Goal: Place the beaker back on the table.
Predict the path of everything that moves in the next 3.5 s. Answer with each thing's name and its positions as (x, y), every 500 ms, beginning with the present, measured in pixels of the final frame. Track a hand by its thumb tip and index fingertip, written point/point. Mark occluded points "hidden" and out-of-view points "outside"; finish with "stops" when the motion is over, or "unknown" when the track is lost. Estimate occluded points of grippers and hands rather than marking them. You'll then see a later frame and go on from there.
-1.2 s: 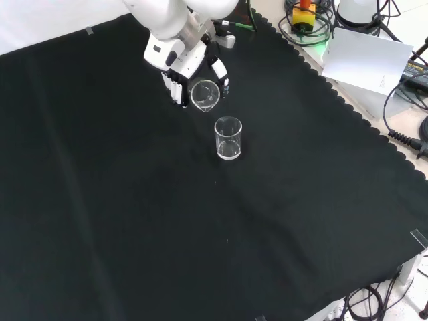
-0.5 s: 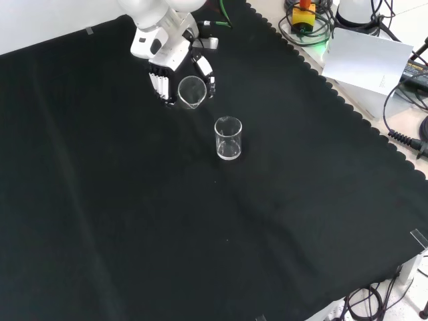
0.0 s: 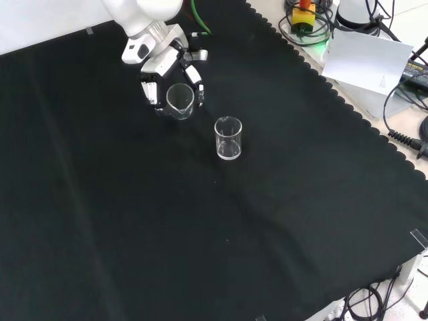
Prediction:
clear glass beaker with spout: (180, 102) (173, 110) (167, 112) (166, 115) (169, 116) (164, 116) stops
five-fingered robot hand: (199, 106)/(163, 112) (191, 111)/(156, 119) (184, 114)/(151, 122) (184, 117)/(151, 124) (187, 117)/(153, 124) (181, 116)/(147, 125) (180, 103)/(142, 111) (182, 86)/(136, 92)

